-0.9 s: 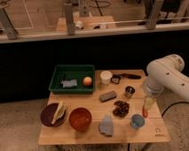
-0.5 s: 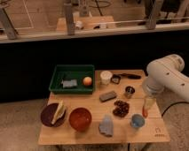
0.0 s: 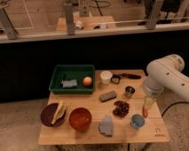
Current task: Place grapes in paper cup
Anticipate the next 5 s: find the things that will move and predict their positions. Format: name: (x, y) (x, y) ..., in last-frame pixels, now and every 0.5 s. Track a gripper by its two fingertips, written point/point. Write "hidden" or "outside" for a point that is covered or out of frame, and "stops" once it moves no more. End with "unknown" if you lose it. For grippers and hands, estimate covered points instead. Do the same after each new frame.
bunch of dark grapes: (121, 109) (121, 109) (121, 109) (121, 109) (121, 109) (121, 109) (121, 109) (121, 109) (121, 109) (120, 108) (120, 104)
robot's right gripper: (146, 109)/(141, 87) (146, 109)/(141, 87) (146, 109)/(141, 87) (139, 111)/(134, 91) (129, 117)/(124, 98) (126, 121)/(120, 102) (123, 123)/(117, 104) (119, 122)/(114, 104) (118, 116)/(116, 108) (118, 112)/(117, 110) (118, 102)/(117, 100)

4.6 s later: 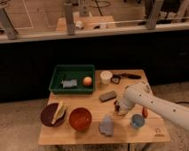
bunch of dark grapes: (120, 108) (120, 103) (120, 99) (120, 95) (118, 82) (114, 74) (110, 71) (110, 68) (110, 68) (109, 69) (106, 72)
robot's right gripper: (118, 111)/(117, 109) (118, 101)/(117, 99) (118, 101)/(117, 99) (117, 96)/(116, 94) (115, 81)/(114, 79) (112, 74)/(111, 72) (107, 71)/(106, 70) (108, 68)/(107, 67) (108, 67)/(107, 65) (108, 73)/(106, 62) (107, 76)/(104, 60)

